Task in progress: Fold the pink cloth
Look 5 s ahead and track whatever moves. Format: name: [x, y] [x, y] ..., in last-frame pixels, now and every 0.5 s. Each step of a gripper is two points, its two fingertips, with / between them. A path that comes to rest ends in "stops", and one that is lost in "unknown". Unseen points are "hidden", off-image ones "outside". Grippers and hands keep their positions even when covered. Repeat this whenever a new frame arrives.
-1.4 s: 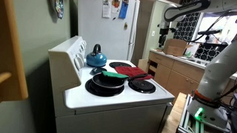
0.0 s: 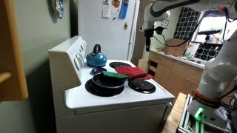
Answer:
gripper: [148, 52]/[148, 51] [143, 56]/[144, 56] [143, 56]/[144, 57] [135, 61]/[136, 63] [134, 62]/[135, 64] [130, 66]/[128, 68] [129, 72]/[127, 73] [128, 75]/[127, 75] [129, 75]/[129, 75] [133, 73]/[133, 73] [131, 70]/[131, 70]

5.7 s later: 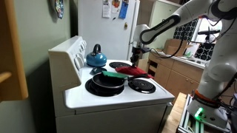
pink-red cloth: [134, 72] [134, 71] [134, 71] [134, 70] [134, 70] [134, 70] [134, 70] [134, 70] [133, 70] [130, 71] [127, 71]
gripper: [133, 66]/[133, 66] [135, 65]/[135, 65] [136, 64]/[135, 65] [135, 66]/[135, 66] [134, 65]/[134, 65] [135, 63]/[132, 65] [133, 62]/[128, 63] [135, 66]/[132, 67] [133, 70]/[132, 70] [129, 70]/[129, 70] [128, 69]/[125, 69]

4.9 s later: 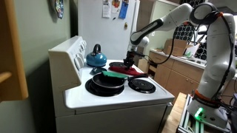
gripper: [128, 70]/[126, 70] [131, 67]/[125, 67] [135, 67]/[129, 67] [135, 68]/[130, 69] [141, 71]/[138, 73] [145, 74]/[142, 75] [147, 76]/[145, 77] [146, 75]/[146, 75] [142, 68]/[142, 69] [136, 63]/[136, 64] [128, 64]/[128, 64]

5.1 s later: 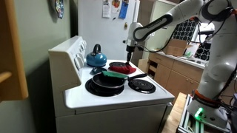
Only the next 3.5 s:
gripper: [127, 64]/[127, 65] [122, 65]/[122, 65] [118, 65]/[118, 65] [116, 65]/[116, 65] [113, 61]/[114, 64] [113, 57]/[114, 62] [121, 55]/[120, 59] [127, 55]/[124, 58]

